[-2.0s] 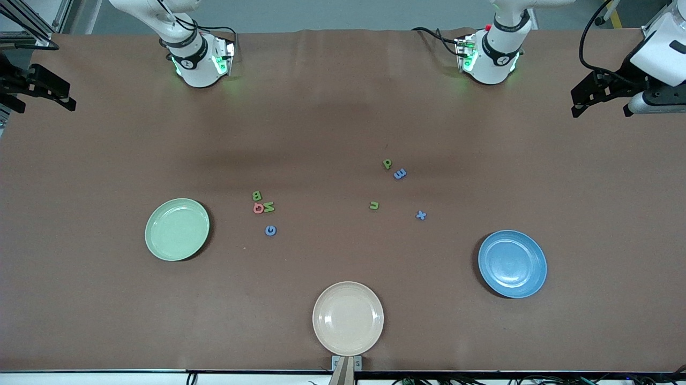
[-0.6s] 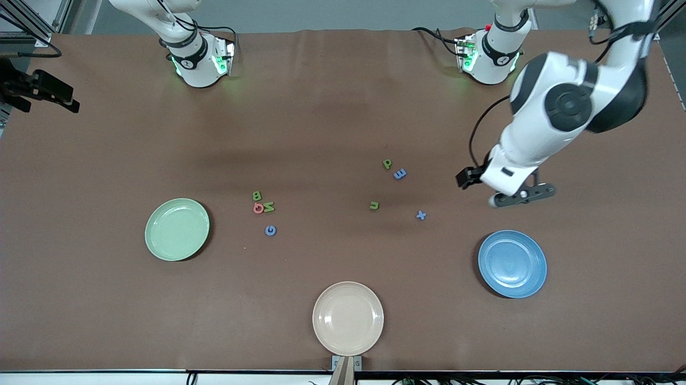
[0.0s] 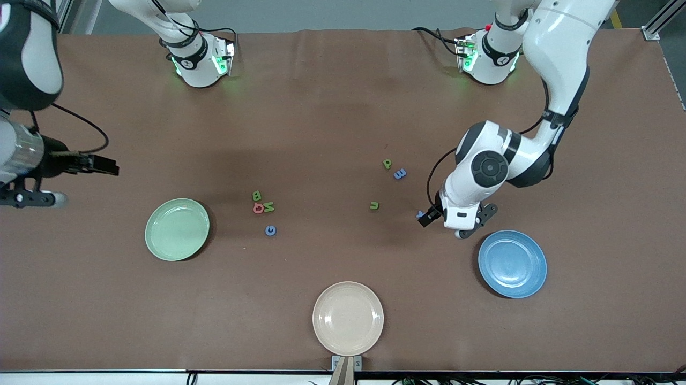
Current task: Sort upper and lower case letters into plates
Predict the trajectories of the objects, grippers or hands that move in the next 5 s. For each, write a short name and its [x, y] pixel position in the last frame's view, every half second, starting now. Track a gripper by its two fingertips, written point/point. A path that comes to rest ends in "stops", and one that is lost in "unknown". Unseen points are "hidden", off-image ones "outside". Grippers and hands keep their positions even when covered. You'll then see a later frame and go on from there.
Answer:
blue letter x: [421, 215] hidden hidden hidden hidden hidden [518, 249] stops
robot's left gripper: [425, 221]/[446, 203] [411, 225]/[426, 205] [413, 224]/[424, 209] [420, 225]/[424, 218] [480, 246]/[485, 239] [523, 248]/[529, 241] [518, 255]/[537, 237] [458, 238]/[478, 216] [409, 212]/[427, 193] [390, 194]/[406, 177] [390, 186]/[406, 171]
robot's right gripper: [81, 171]/[118, 172] [160, 192]/[192, 200] [219, 211]/[246, 221] [249, 224]/[274, 236] [258, 225]/[280, 235] [262, 228]/[278, 236] [261, 233]/[270, 237] [210, 230]/[220, 234] [174, 225]/[184, 227] [175, 220]/[188, 223] [169, 216]/[194, 226]

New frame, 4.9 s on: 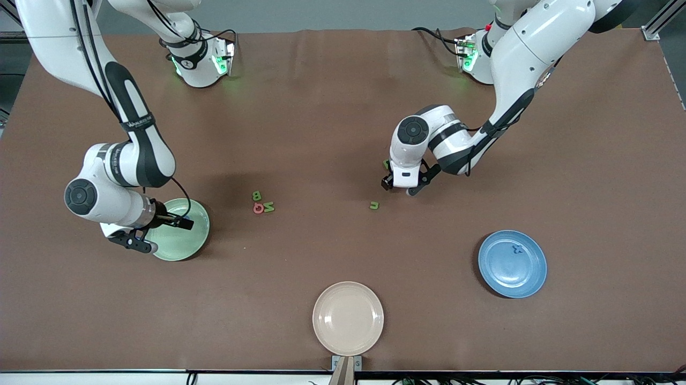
green letter N: [269, 206] [269, 206] [269, 206] [269, 206] hidden hidden hidden [203, 212] [202, 217] [199, 220] hidden
robot's left gripper: [390, 186]/[406, 171] [391, 182]/[407, 168] [390, 178]/[404, 166] [394, 180]/[406, 170] [396, 181]/[404, 174] [442, 225]/[450, 217] [493, 254]/[502, 247] [498, 263]/[514, 249] [452, 256]/[471, 236] [380, 233]/[394, 211] [367, 226]/[375, 204]
robot's right gripper: [166, 217]/[192, 225] [219, 203]/[235, 225] [254, 199]/[260, 225] [271, 199]/[275, 222] [272, 201]/[275, 219] [270, 201]/[274, 214] [256, 202]/[260, 212] [212, 205]/[218, 215] [198, 211]/[205, 220] [196, 215]/[203, 223] [196, 210]/[215, 230]

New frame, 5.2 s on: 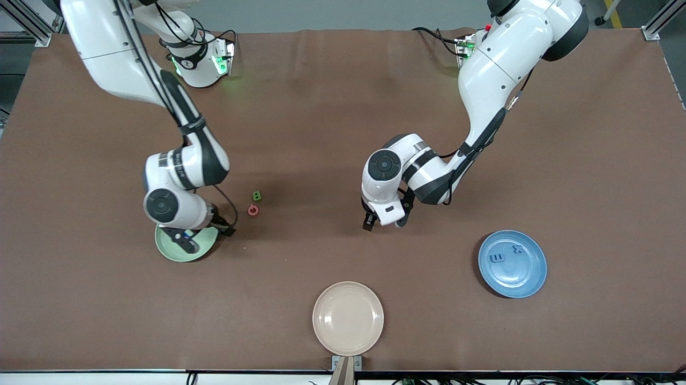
red letter Q: [253, 210] [253, 210] hidden hidden hidden hidden hidden hidden hidden hidden [180, 219]
robot's left gripper: [369, 224]/[377, 201] [370, 217]/[377, 197] [372, 213]/[374, 205] [397, 231]/[399, 224] [465, 255]/[469, 248] [508, 257]/[515, 249] [488, 254]/[506, 231] [414, 218]/[432, 196] [386, 193]/[403, 174] [380, 179]/[397, 164] [376, 172]/[389, 161]
robot's right gripper: [212, 209]/[233, 227] [226, 211]/[252, 221] [236, 210]/[261, 217] [241, 210]/[259, 215] [245, 210]/[255, 213] [224, 210]/[234, 213] [163, 219]/[173, 221] [171, 221]/[184, 222] [178, 218]/[204, 225] [227, 204]/[252, 214] [243, 199]/[269, 201]

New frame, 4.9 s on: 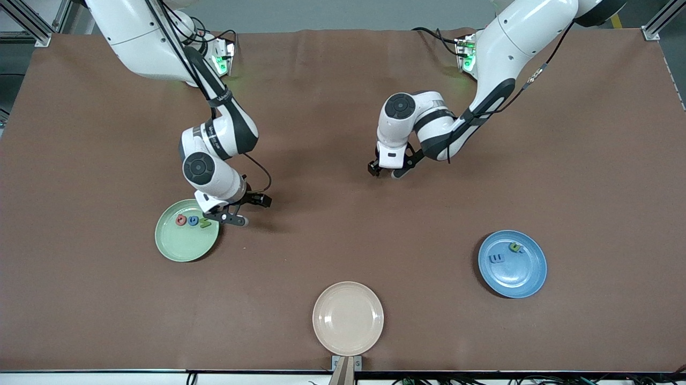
green letter B: hidden hidden hidden [249, 198] [220, 213] [187, 230] [185, 243] stops
green letter p: hidden hidden hidden [461, 229] hidden hidden [507, 253] stops
robot's left gripper: [376, 173]/[391, 161] [379, 170]/[386, 164] [384, 184]/[390, 179] [440, 225]/[447, 220] [509, 242]/[516, 238] [511, 255]/[527, 245] [522, 250]/[551, 236] [573, 214]/[615, 200] [596, 163]/[646, 155] [603, 118]/[653, 113] [587, 108]/[634, 106]
robot's right gripper: [241, 199]/[267, 204] [250, 197]/[276, 195] [253, 195]/[268, 193] [252, 194]/[259, 194] [205, 207]/[213, 206] [183, 228]/[190, 227] [178, 237]/[189, 236] [156, 235]/[185, 233] [97, 205]/[130, 206] [33, 188]/[71, 192] [40, 169]/[80, 171]

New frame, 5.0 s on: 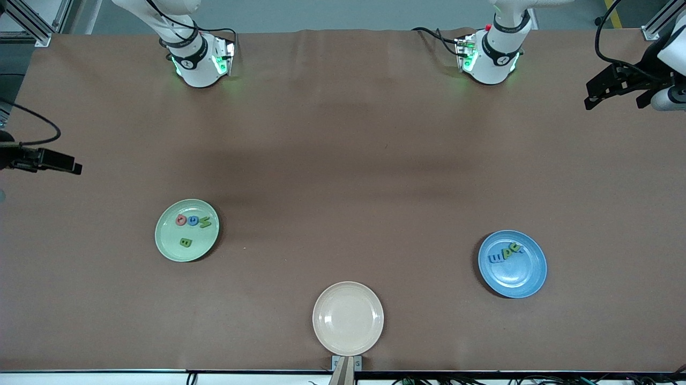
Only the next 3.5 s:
robot's right gripper: [40, 168]/[80, 170] [40, 152]/[82, 154] [40, 142]/[82, 142] [28, 121]/[72, 120] [23, 112]/[68, 112] [17, 100]/[64, 99] stops

